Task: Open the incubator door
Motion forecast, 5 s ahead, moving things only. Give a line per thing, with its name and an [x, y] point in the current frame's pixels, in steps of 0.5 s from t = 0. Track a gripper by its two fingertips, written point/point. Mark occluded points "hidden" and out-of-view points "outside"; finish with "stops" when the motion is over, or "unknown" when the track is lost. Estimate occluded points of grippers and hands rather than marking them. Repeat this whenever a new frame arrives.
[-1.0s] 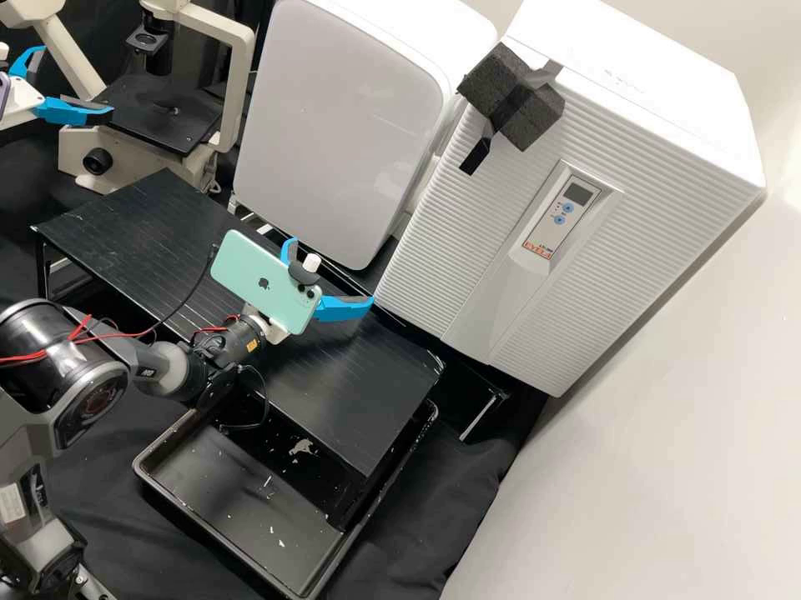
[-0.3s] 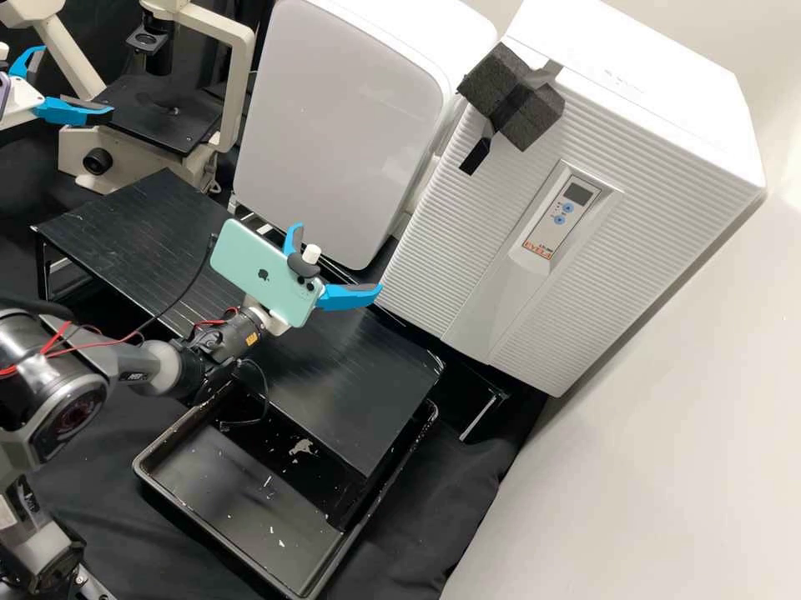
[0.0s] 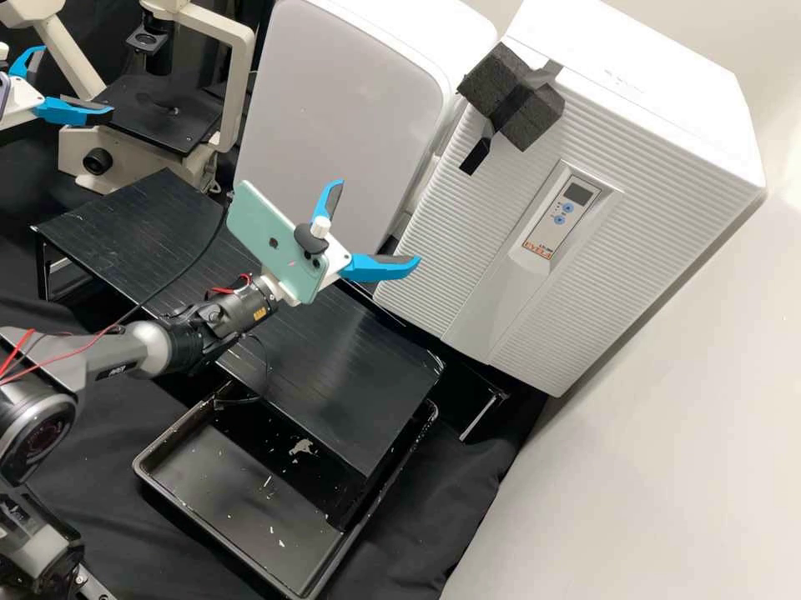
white ribbed incubator door: [551, 230] [551, 230] [551, 230] [551, 230] [551, 230] [551, 230] [551, 230] [551, 230] [551, 235] [553, 247] [557, 263]
right gripper: [342, 181]/[419, 258] [393, 164]/[451, 251] [429, 170]/[477, 264] [432, 174]/[481, 268] [433, 172]/[480, 254] [433, 173]/[475, 239] [432, 174]/[468, 226] [431, 176]/[463, 216] [428, 185]/[458, 222] [425, 217]/[446, 250] [406, 217]/[434, 261]

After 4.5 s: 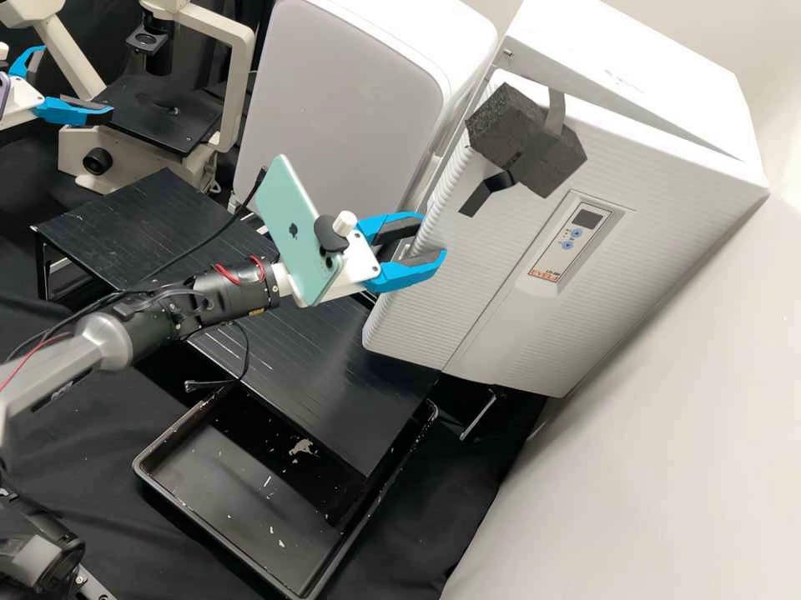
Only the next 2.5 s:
white ribbed incubator door: [553, 247] [557, 263] [560, 278] [566, 294] [576, 310] [589, 324]
right gripper: [425, 217]/[446, 250] [406, 217]/[434, 261] [387, 217]/[422, 271] [387, 233]/[426, 303] [416, 276]/[451, 365] [384, 241]/[445, 332]

